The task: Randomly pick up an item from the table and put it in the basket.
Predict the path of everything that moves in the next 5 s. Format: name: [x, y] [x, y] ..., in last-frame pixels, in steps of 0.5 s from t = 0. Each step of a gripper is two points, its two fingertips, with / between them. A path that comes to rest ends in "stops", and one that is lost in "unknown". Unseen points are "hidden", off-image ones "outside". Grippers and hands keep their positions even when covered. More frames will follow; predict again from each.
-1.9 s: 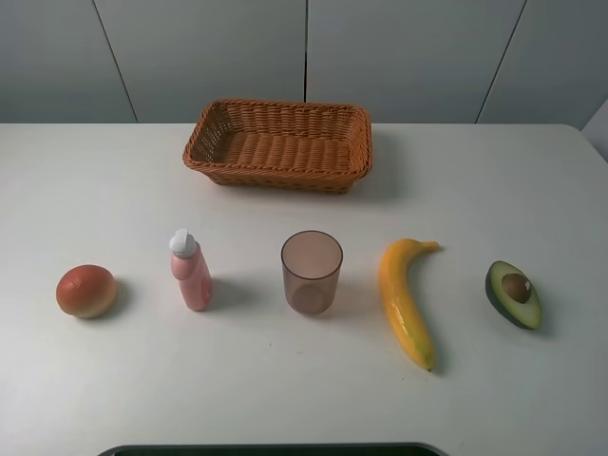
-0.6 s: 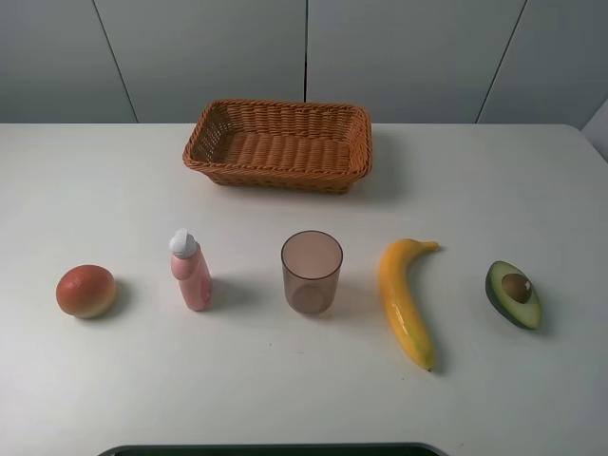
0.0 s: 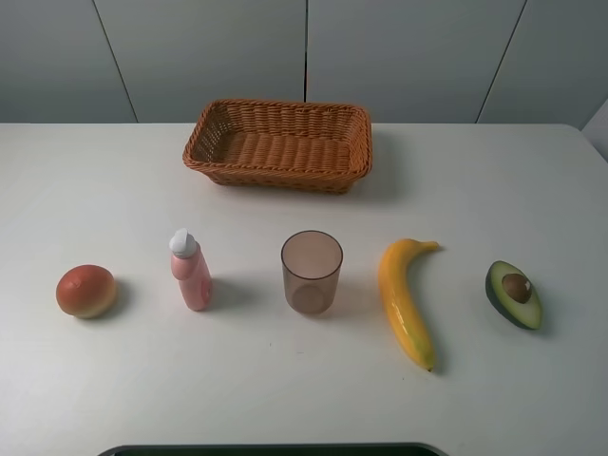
avocado half: [514, 295] [514, 295] [514, 295] [514, 295] [514, 296] [513, 296] [513, 296] [519, 150] [410, 29] [343, 124] [333, 150]
black robot gripper: outside outside [543, 164]/[606, 155] [497, 253]/[577, 245] [491, 273]/[563, 266] [488, 290]/[549, 284] [484, 306]/[535, 302] [487, 158]/[541, 154] [379, 39]/[430, 33] [322, 133]/[361, 129] [314, 158]/[353, 154]

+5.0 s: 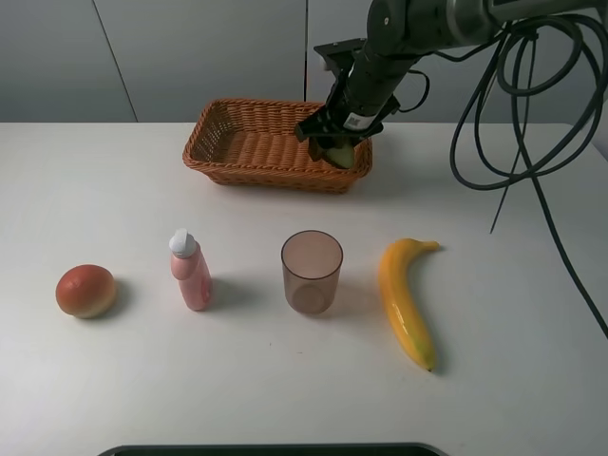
black robot gripper: [313, 159]/[353, 155] [311, 139]/[359, 126] [309, 127]/[363, 108] outside outside outside outside outside outside outside outside

